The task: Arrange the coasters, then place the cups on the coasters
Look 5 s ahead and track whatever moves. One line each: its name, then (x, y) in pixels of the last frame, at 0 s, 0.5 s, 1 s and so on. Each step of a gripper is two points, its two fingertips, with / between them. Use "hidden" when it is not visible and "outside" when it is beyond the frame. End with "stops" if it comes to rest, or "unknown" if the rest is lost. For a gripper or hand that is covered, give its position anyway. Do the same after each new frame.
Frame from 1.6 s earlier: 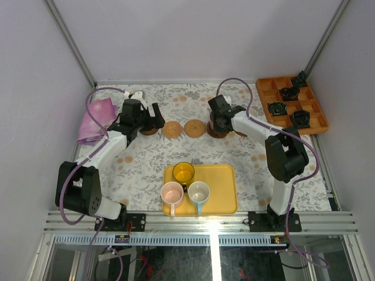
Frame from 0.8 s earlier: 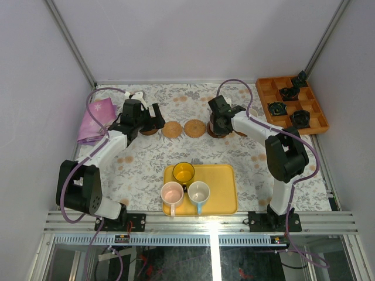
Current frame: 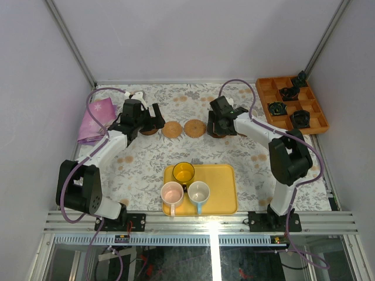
light blue mug with white interior: (199, 194) (199, 194) (199, 194) (199, 194) (200, 194) (201, 193) (203, 191) (206, 187) hidden hidden hidden
robot's left gripper: (145, 124)/(163, 121) (145, 123)/(163, 120) (144, 123)/(163, 120) (145, 128)/(163, 125) (145, 129)/(163, 127) (145, 130)/(163, 128) stops
robot's right gripper: (213, 133)/(228, 133) (205, 149)/(225, 146) (196, 177)/(213, 168) (195, 206)/(211, 193) (201, 208)/(220, 198) (204, 207)/(217, 200) (209, 203)/(209, 202) (211, 190)/(213, 189) (211, 147)/(213, 147) (196, 127)/(198, 127) (194, 128)/(196, 127)

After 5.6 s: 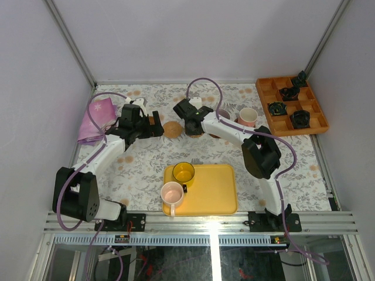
yellow mug with black handle: (183, 174) (183, 174) (183, 174) (183, 174) (183, 174) (183, 174) (183, 174) (183, 174) (184, 173) (199, 173) (216, 178)
robot's left gripper: (145, 132)/(163, 130) (145, 132)/(163, 130) (145, 133)/(163, 131) (145, 133)/(163, 131) (145, 133)/(163, 131) (148, 135)/(166, 133) (154, 140)/(171, 139) (153, 143)/(171, 143) (156, 144)/(173, 144) (169, 146)/(185, 149) (180, 152)/(193, 162)
robot's right gripper: (193, 132)/(196, 132) (193, 132)/(195, 132) (193, 133)/(196, 133) (188, 133)/(200, 132) (188, 135)/(203, 134) (192, 138)/(204, 136) (185, 156)/(194, 152) (187, 165)/(195, 160) (194, 165)/(194, 165) (215, 171)/(215, 171) (219, 175)/(237, 174)

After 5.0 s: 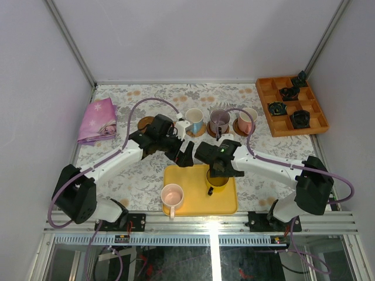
yellow mug with black handle: (217, 179) (217, 179) (217, 179) (217, 179) (217, 179) (217, 178) (217, 178) (216, 177) (215, 176) (217, 175) (206, 157)
robot's left gripper: (181, 154)/(194, 164) (192, 163)/(202, 178) (198, 173)/(210, 189) (200, 174)/(213, 189) (203, 173)/(216, 188) (204, 173)/(218, 187) (202, 175)/(216, 189) (201, 178)/(211, 189) (201, 180)/(207, 188) (204, 182)/(205, 183) (195, 161)/(196, 163)
robot's right gripper: (220, 174)/(238, 173) (227, 162)/(243, 163) (247, 141)/(262, 147) (250, 140)/(264, 145) (246, 138)/(260, 143) (243, 138)/(257, 142) (244, 136)/(258, 140) (244, 137)/(257, 141) (238, 138)/(251, 141) (237, 137)/(250, 140) (237, 134)/(249, 137)

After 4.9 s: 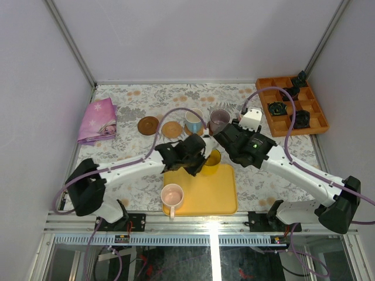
yellow mug with black handle: (210, 162) (181, 126) (172, 118) (171, 116) (170, 118) (169, 122) stops
robot's left gripper: (198, 168)/(200, 169) (172, 134)/(174, 135) (168, 128)/(170, 128) (166, 126)/(168, 125) (167, 132)/(169, 132) (167, 134)/(169, 134) (168, 132)/(170, 132) (167, 133)/(169, 133) (168, 133)/(170, 133) (168, 133)/(170, 133) (163, 133)/(174, 132)
robot's right gripper: (237, 134)/(249, 137) (235, 125)/(245, 127) (235, 117)/(245, 118) (233, 115)/(242, 116) (231, 116)/(239, 116) (230, 116)/(238, 117) (228, 117)/(236, 117) stops

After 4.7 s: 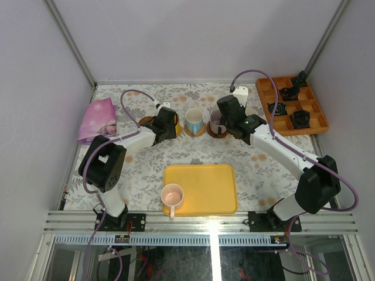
pale pink mug: (172, 198) (172, 198) (172, 198) (172, 198) (172, 198) (172, 198) (174, 193) (179, 184) (185, 178) stops
robot's left gripper: (166, 133)/(172, 133) (161, 133)/(176, 131) (155, 143)/(175, 142) (158, 170)/(178, 171) (160, 197)/(181, 199) (160, 200)/(181, 203) (161, 194)/(182, 201) (170, 179)/(188, 188) (180, 169)/(197, 182) (170, 174)/(189, 183) (170, 182)/(184, 190)
robot's right gripper: (227, 117)/(235, 117) (226, 117)/(234, 118) (227, 118)/(235, 119) (225, 119)/(241, 120) (226, 124)/(246, 125) (229, 127)/(248, 128) (229, 127)/(248, 129) (230, 128)/(249, 131) (232, 128)/(252, 131) stops

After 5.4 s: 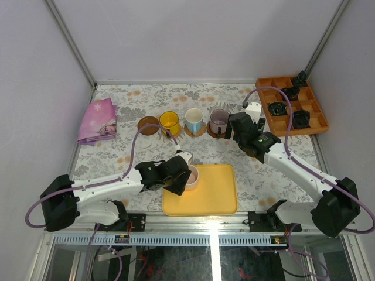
pale pink mug: (187, 178) (186, 176) (183, 169) (163, 141) (145, 122) (142, 115) (145, 118) (145, 121) stops
robot's left gripper: (175, 184)/(183, 189) (181, 187)/(184, 188) (179, 184)/(181, 185) (159, 149)/(162, 150) (141, 130)/(143, 130) (144, 124)/(146, 123) (145, 126)/(147, 126) (144, 130)/(146, 130) (144, 131)/(146, 131) stops
robot's right gripper: (232, 130)/(251, 133) (231, 131)/(251, 133) (230, 129)/(250, 131) (227, 119)/(247, 121) (221, 103)/(241, 104) (229, 95)/(249, 97) (228, 98)/(247, 100) (225, 99)/(244, 102) (224, 101)/(243, 104) (222, 102)/(241, 105) (222, 104)/(240, 107)

